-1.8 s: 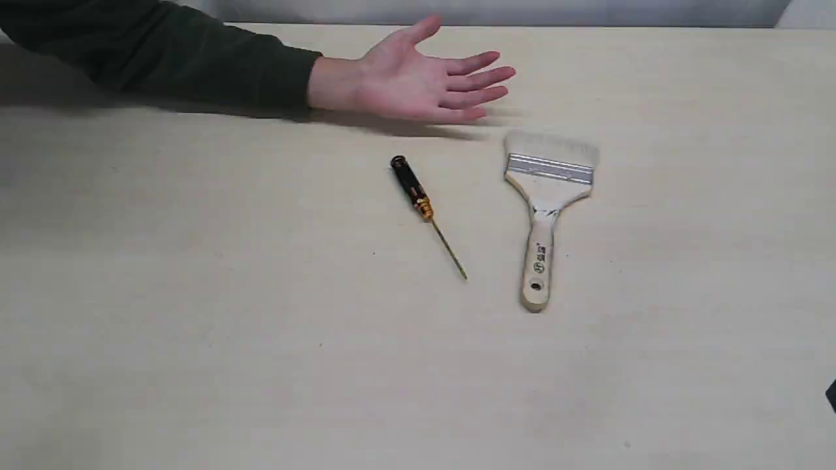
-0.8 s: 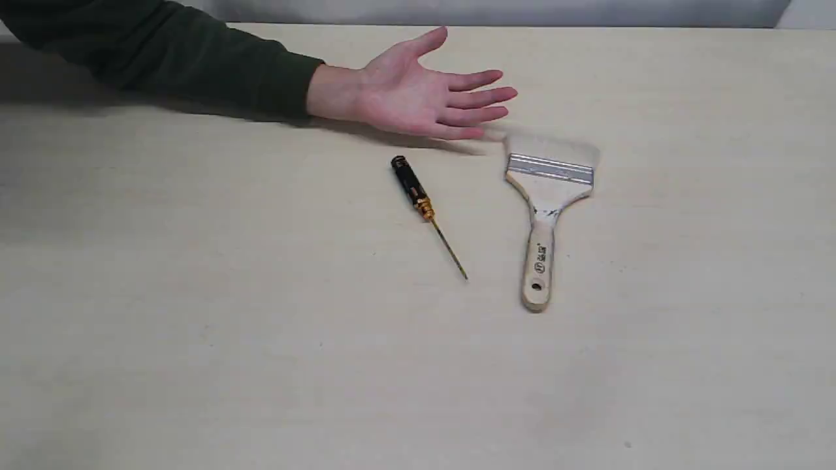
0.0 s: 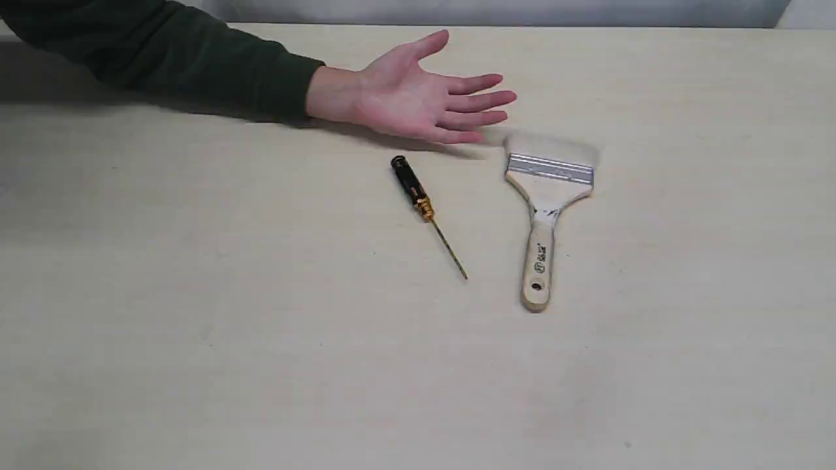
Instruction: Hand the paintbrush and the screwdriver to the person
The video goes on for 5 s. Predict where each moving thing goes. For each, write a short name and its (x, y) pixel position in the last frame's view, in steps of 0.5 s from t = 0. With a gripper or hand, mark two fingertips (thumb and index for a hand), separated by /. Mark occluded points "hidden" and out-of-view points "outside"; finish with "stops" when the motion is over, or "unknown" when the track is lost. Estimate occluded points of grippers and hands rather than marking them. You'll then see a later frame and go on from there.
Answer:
wide paintbrush with wooden handle: (547, 211) (547, 211) (547, 211) (547, 211) (547, 211) (547, 211) (546, 211) (550, 210) (593, 210) (586, 127) (537, 60)
robot's right gripper: outside outside (567, 95)/(591, 91) (543, 192)/(597, 188) (523, 232)/(586, 232) (509, 238)/(570, 239) (508, 230)/(563, 232) (532, 227)/(560, 226) (578, 233)/(607, 228) (584, 123)/(618, 121) (519, 70)/(549, 67)

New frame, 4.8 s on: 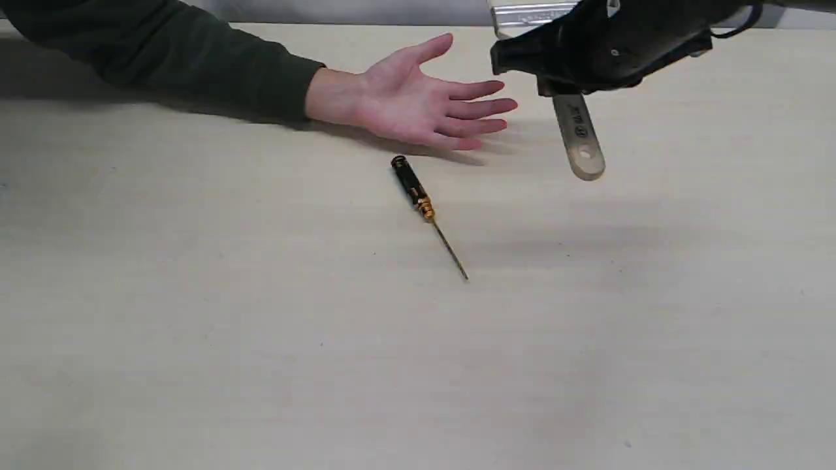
wide paintbrush with wooden handle: (559, 68) (503, 47) (458, 56) (444, 62) (428, 33) hidden (8, 245) stops
person's hand: (451, 37)/(503, 85) (451, 38)/(503, 85) (448, 37)/(503, 76) (437, 28)/(492, 65) (408, 1)/(453, 29) outside outside (453, 21)/(512, 59) (460, 24)/(516, 64) (460, 28)/(516, 68) (458, 31)/(516, 71)
robot's right gripper: (542, 84)/(574, 81) (489, 67)/(516, 63) (442, 72)/(468, 68) (429, 89)/(480, 79) (454, 55)/(512, 42) (463, 132)/(496, 123) (420, 172)/(471, 155) (405, 194)/(452, 177) (396, 204)/(442, 187) (400, 209)/(433, 196) (406, 206)/(422, 200)

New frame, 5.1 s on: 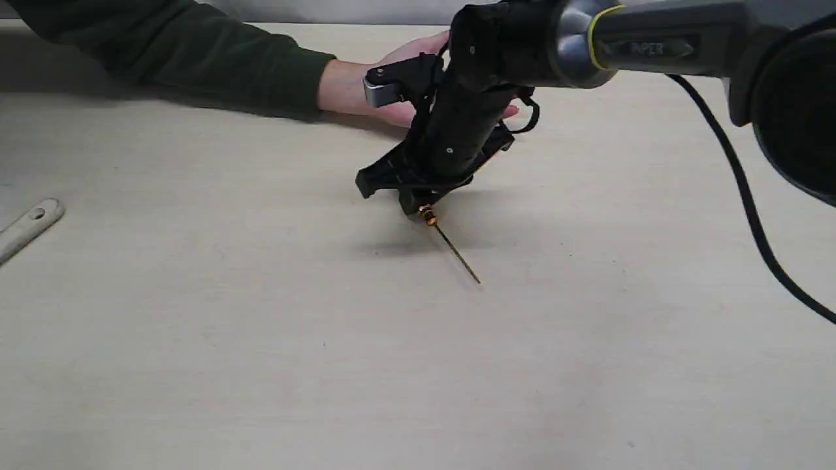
wide paintbrush with wooden handle: (8, 245) (8, 245) (8, 245) (8, 245) (8, 245) (8, 245) (6, 242) (4, 235) (3, 226) stops
black and gold screwdriver: (430, 217) (423, 95) (442, 73) (435, 93) (399, 54) hidden hidden (33, 265) (10, 266) stops
person's hand: (457, 31)/(516, 72) (447, 35)/(515, 73) (440, 36)/(514, 70) (435, 36)/(511, 67) (400, 22)/(454, 35) (165, 150)/(164, 178) (25, 246)/(18, 290) (23, 242)/(38, 283) (18, 232)/(46, 257) outside outside
robot's right gripper: (405, 206)/(422, 200) (394, 82)/(413, 77) (421, 54)/(439, 51) (402, 71)/(442, 65) (464, 29)/(512, 25) (536, 21)/(541, 21) (603, 104)/(609, 103) (721, 203)/(726, 202) (800, 222)/(805, 220) outside (830, 236)/outside

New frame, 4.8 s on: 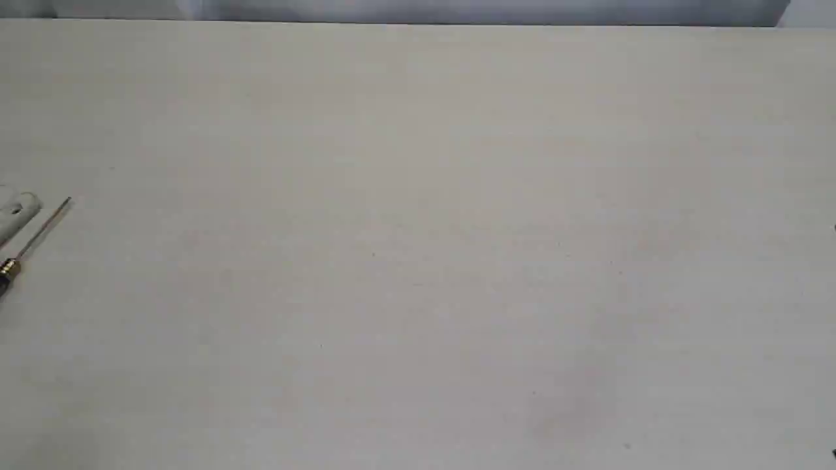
robot's right gripper: outside (776, 286)/(782, 282) (772, 290)/(778, 286) (834, 270)/outside outside stops

